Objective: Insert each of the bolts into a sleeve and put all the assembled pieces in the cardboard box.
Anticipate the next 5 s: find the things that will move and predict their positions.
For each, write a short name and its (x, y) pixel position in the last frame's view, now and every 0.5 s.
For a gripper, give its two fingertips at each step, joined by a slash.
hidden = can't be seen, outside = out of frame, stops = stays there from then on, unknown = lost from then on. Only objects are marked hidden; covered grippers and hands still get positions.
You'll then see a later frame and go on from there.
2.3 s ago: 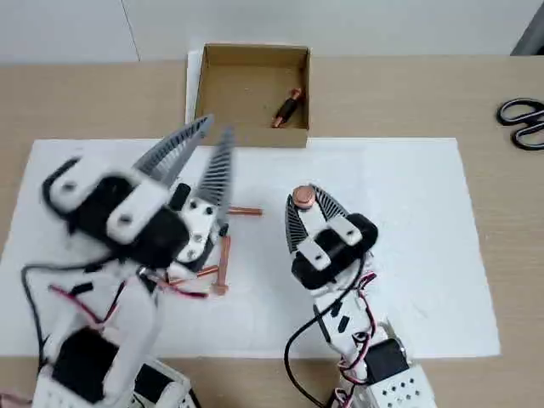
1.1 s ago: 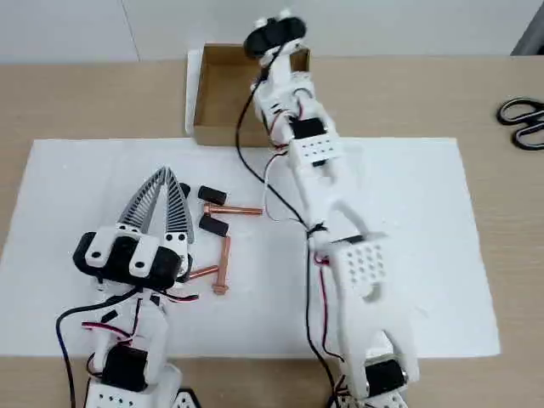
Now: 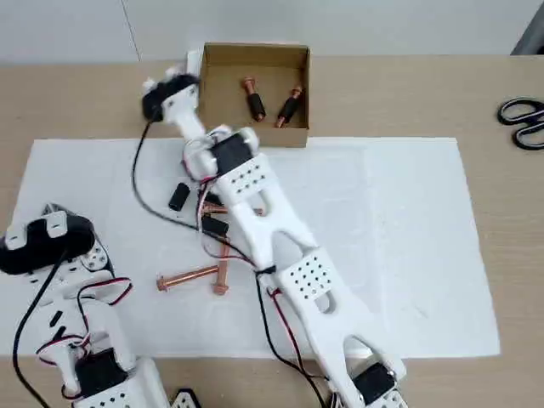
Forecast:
left gripper: (47, 204)/(52, 203) (49, 206)/(54, 205) (49, 207)/(55, 206) (61, 199)/(67, 198) (104, 192)/(111, 190) (138, 213)/(148, 211) (135, 230)/(143, 231) (178, 213)/(198, 216) (203, 207)/(228, 213) (212, 206)/(227, 218) (217, 204)/(223, 217)
right gripper: (196, 167)/(215, 156) (195, 185)/(218, 173) (196, 198)/(220, 186) (203, 195)/(218, 184) (208, 182)/(222, 172) (225, 180)/(239, 171) (268, 191)/(283, 180) (341, 219)/(357, 212) (376, 230)/(393, 226) stops

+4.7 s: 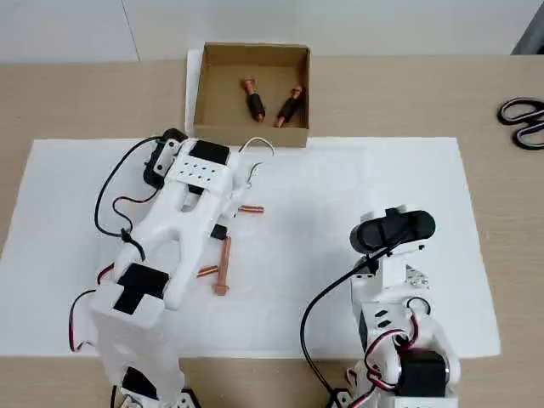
copper bolt: (235, 208) (234, 209) (234, 211) (234, 212) (237, 167) (240, 122) (255, 89) (317, 99) (353, 122) (343, 118) (334, 114)
left gripper: (217, 203)/(224, 217) (218, 204)/(223, 217) (219, 205)/(223, 217) (220, 207)/(223, 217) (228, 169)/(235, 175) (237, 131)/(247, 134) (255, 102)/(269, 102) (312, 106)/(328, 109) (348, 127)/(363, 133) (340, 123)/(355, 128) (331, 119)/(347, 123)
right gripper: (377, 229)/(394, 224) (377, 229)/(394, 224) (377, 229)/(394, 224) (377, 229)/(394, 224) (360, 211)/(378, 206) (343, 194)/(363, 189) (329, 179)/(351, 173) (332, 172)/(354, 165) (331, 177)/(350, 172) (329, 174)/(349, 167) (327, 170)/(348, 163)

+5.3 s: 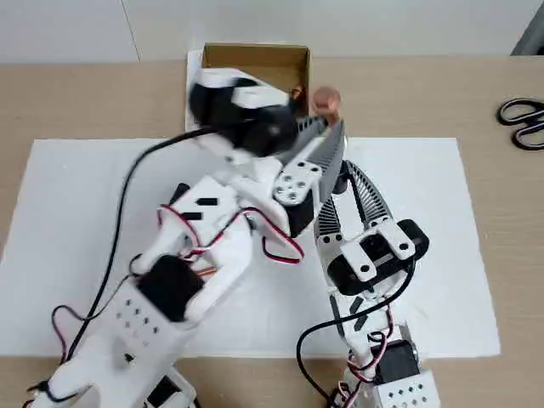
copper bolt: (328, 112) (324, 119) (320, 125) (319, 129) (318, 132) (318, 134) (313, 134) (320, 142) (328, 159) (323, 180) (320, 192)
black sleeve: (339, 177) (338, 176) (338, 176) (334, 177) (329, 177) (327, 178) (324, 179) hidden hidden hidden (320, 195)
left gripper: (326, 117)/(343, 120) (321, 123)/(338, 127) (315, 130)/(333, 135) (314, 133)/(331, 138) (313, 136)/(330, 142) (314, 139)/(331, 144) (309, 139)/(325, 144) (315, 148)/(329, 152) (321, 160)/(338, 166) (294, 142)/(327, 156) (226, 118)/(268, 138)
right gripper: (326, 168)/(347, 161) (326, 168)/(346, 160) (326, 168)/(346, 160) (321, 168)/(341, 160) (314, 170)/(336, 161) (312, 170)/(333, 161) (310, 171)/(330, 162) (312, 170)/(333, 162) (317, 170)/(338, 162) (313, 175)/(335, 168) (297, 168)/(318, 162)

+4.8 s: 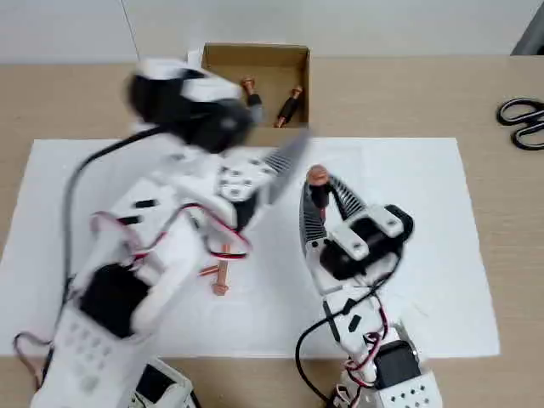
copper bolt with black sleeve: (253, 99) hidden hidden hidden hidden (272, 93) stops
copper bolt: (320, 192) hidden hidden hidden (234, 107) (220, 118) stops
black sleeve: (320, 195) hidden hidden hidden hidden hidden (226, 122) stops
left gripper: (259, 107)/(308, 130) (177, 135)/(209, 149) (94, 163)/(110, 168) (53, 189)/(60, 188) (42, 217)/(49, 217) (5, 241)/(12, 243) (5, 241)/(12, 243) (5, 241)/(12, 243) (8, 246)/(16, 248) (11, 251)/(19, 253) (13, 249)/(22, 250)
right gripper: (307, 182)/(329, 175) (282, 148)/(301, 142) (256, 115)/(273, 108) (241, 96)/(261, 90) (238, 101)/(266, 95) (214, 139)/(240, 128) (183, 187)/(208, 172) (189, 221)/(213, 207) (195, 227)/(214, 213) (200, 233)/(215, 218) (209, 224)/(221, 211)

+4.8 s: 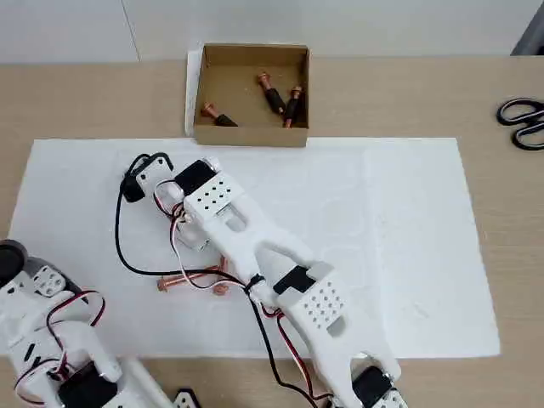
copper bolt: (187, 277) (187, 277) (187, 277) (187, 277) (187, 277) (187, 277) (187, 277) (186, 274) (184, 263) (197, 225) (211, 163)
left gripper: (13, 254)/(21, 256) (13, 241)/(23, 241) (57, 229)/(76, 227) (115, 242)/(139, 242) (140, 260)/(163, 264) (151, 267)/(170, 277) (163, 273)/(175, 291) (170, 270)/(175, 285) (171, 253)/(172, 265) (180, 208)/(178, 219) (199, 153)/(203, 160)
right gripper: (204, 236)/(216, 222) (216, 206)/(229, 194) (245, 196)/(260, 185) (294, 207)/(310, 197) (315, 213)/(332, 205) (315, 213)/(332, 205) (315, 213)/(332, 205) (315, 213)/(332, 205) (316, 216)/(333, 208) (311, 216)/(330, 206) (323, 189)/(343, 180)

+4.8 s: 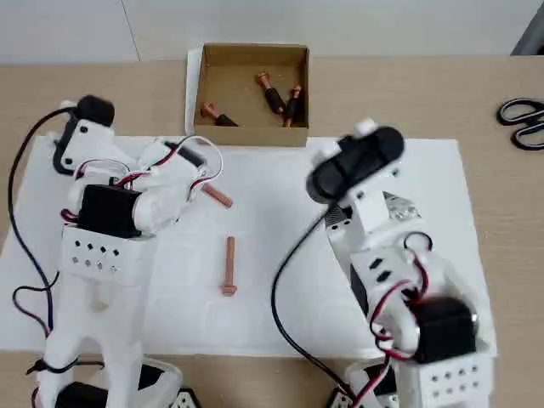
copper bolt: (207, 189) (219, 125) (257, 69) (257, 104) (265, 117) (277, 120) (289, 122) (296, 132) (302, 143) (301, 148) (300, 154)
black sleeve: hidden (323, 169) (311, 162) (311, 159) (311, 163) (311, 167) (310, 172) (309, 173) (306, 173) (301, 175) (297, 177)
left gripper: (190, 170)/(187, 182) (214, 128)/(227, 127) (251, 75)/(275, 73) (247, 108)/(276, 104) (253, 120)/(283, 117) (265, 121)/(296, 119) (276, 121)/(308, 121) (284, 129)/(313, 129) (290, 139)/(317, 138) (291, 142)/(316, 143) (290, 146)/(315, 150)
right gripper: (329, 199)/(348, 190) (314, 173)/(336, 163) (299, 158)/(322, 149) (298, 154)/(321, 145) (298, 156)/(320, 148) (297, 160)/(318, 152) (297, 164)/(317, 156) (297, 166)/(317, 157) (297, 166)/(318, 158) (292, 169)/(315, 160) (287, 172)/(312, 161)

